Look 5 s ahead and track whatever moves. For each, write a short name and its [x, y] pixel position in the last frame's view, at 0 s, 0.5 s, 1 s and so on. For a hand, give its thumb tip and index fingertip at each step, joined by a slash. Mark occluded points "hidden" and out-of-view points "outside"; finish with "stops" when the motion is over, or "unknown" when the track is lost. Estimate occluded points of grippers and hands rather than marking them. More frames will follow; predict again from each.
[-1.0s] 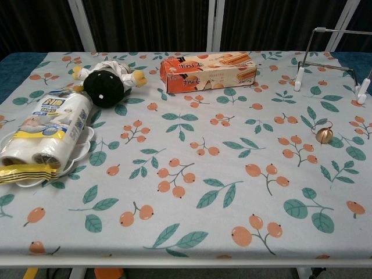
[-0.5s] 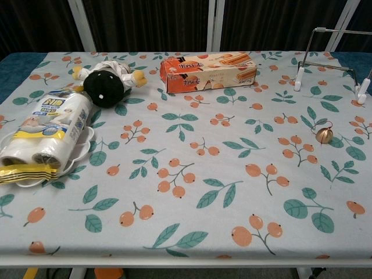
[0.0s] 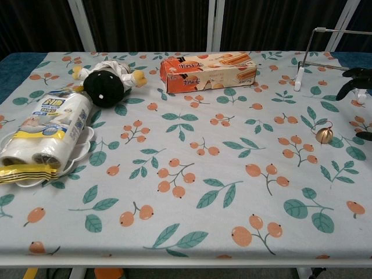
small gold bell with red string: [324, 135] [324, 135] [324, 135] [324, 135] [324, 135] [323, 136] [323, 135] [323, 133] [312, 107] [326, 94] [331, 107]
robot hand: [356, 134]/[338, 99] [341, 137]/[327, 111] [331, 135]/[323, 118] [329, 133]/[324, 122] [328, 131]/[325, 124] [329, 131]/[325, 127] [329, 131]/[326, 127] [331, 129]/[327, 126] [323, 102]/[317, 99] [337, 89]/[332, 86] [341, 102]/[336, 99]

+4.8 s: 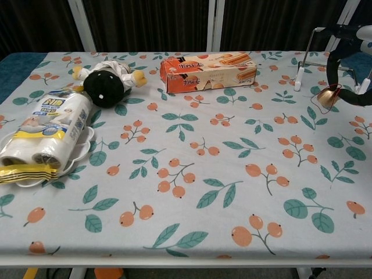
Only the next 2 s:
small gold bell with red string: [327, 98] [338, 122] [345, 139] [345, 143] [346, 143]
robot hand: [338, 92]/[333, 89] [346, 117]/[341, 114] [352, 134]/[347, 132] [359, 138]/[346, 121] [368, 135]/[342, 99]

